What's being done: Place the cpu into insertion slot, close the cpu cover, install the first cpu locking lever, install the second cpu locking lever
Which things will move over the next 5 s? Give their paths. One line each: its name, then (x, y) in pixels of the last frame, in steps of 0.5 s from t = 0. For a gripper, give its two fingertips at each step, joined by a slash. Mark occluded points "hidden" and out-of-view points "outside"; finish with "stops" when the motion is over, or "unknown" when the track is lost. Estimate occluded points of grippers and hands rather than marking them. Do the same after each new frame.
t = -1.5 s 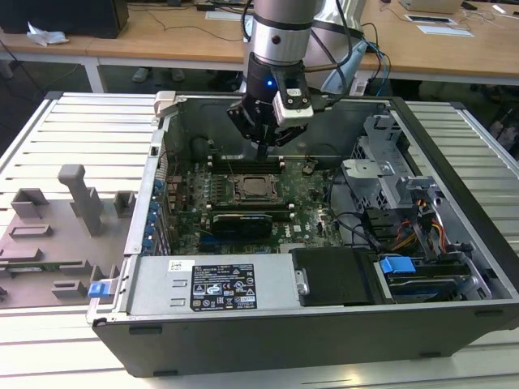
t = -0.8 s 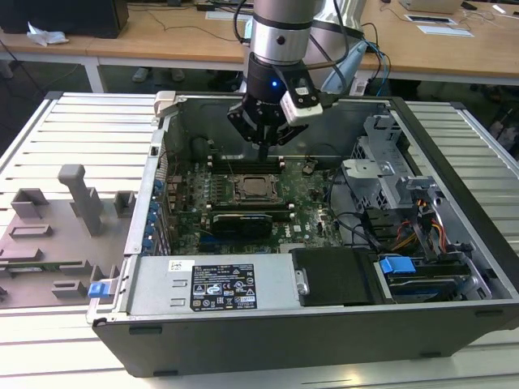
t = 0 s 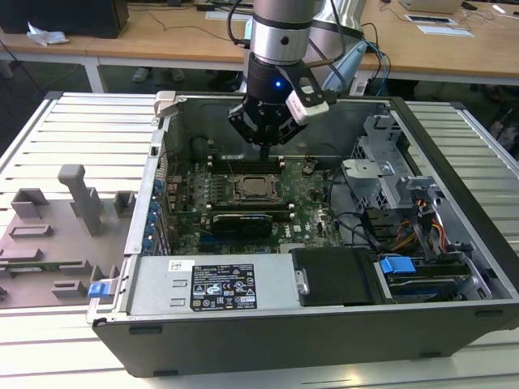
gripper: (263, 163)/(263, 163) (264, 163)/(263, 163) (263, 160)/(263, 160) (254, 161)/(253, 161) (248, 161)/(248, 161) (241, 160)/(241, 160) (233, 159)/(233, 159) (226, 158)/(226, 158) (219, 156)/(219, 157) stops

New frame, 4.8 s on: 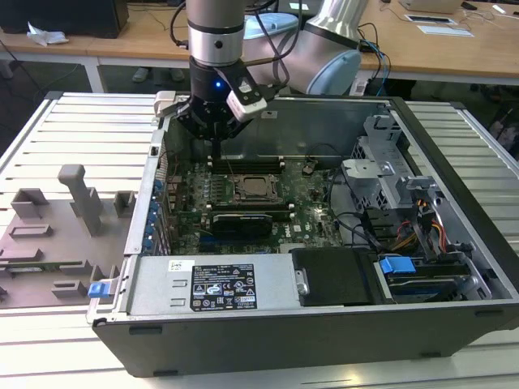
first metal CPU locking lever: (230, 167) (230, 167) (231, 166) (234, 165) (237, 165) (251, 168) stops
gripper: (217, 157)/(216, 157) (217, 155)/(217, 155) (223, 154)/(223, 154) (228, 154)/(228, 154) (233, 154)/(233, 154) (234, 155)/(234, 155) (234, 155)/(234, 155) (234, 156)/(234, 156) (234, 159)/(234, 159) (234, 161)/(234, 161) (234, 163)/(234, 163)

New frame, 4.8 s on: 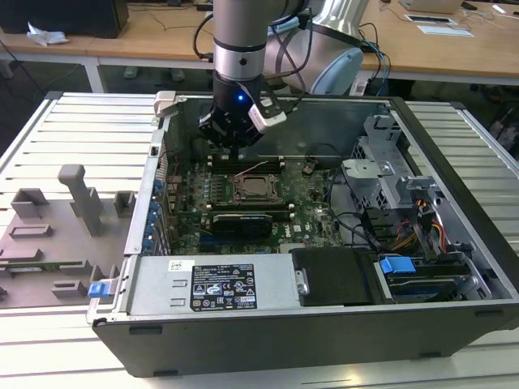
gripper: (234, 162)/(234, 162) (234, 164)/(234, 164) (234, 166)/(234, 166) (234, 168)/(234, 168) (234, 170)/(234, 170) (234, 169)/(233, 169) (237, 170)/(237, 170) (242, 170)/(241, 170) (246, 170)/(246, 170) (251, 170)/(251, 170) (256, 171)/(255, 171)

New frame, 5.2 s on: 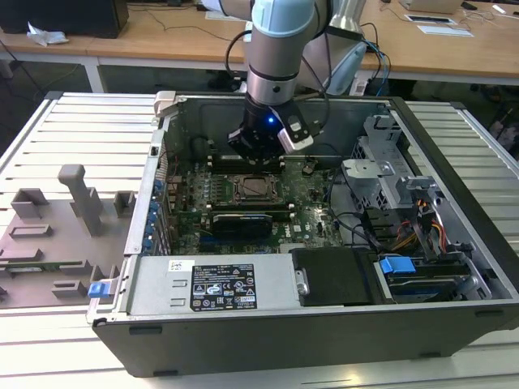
gripper: (257, 172)/(257, 172) (259, 174)/(259, 174) (260, 175)/(260, 175) (261, 176)/(261, 176) (262, 174)/(262, 174) (262, 174)/(262, 174) (263, 178)/(262, 178) (263, 185)/(263, 185) (264, 183)/(264, 183) (265, 176)/(265, 176) (265, 172)/(265, 172)

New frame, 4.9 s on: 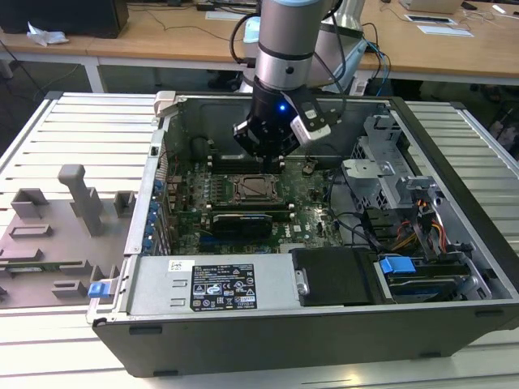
gripper: (265, 172)/(265, 172) (265, 172)/(265, 172) (265, 172)/(265, 172) (266, 176)/(265, 176) (266, 186)/(265, 186) (262, 189)/(262, 189) (258, 193)/(257, 193) (253, 199)/(253, 199) (247, 202)/(247, 202) (231, 201)/(231, 201) (231, 201)/(231, 201)

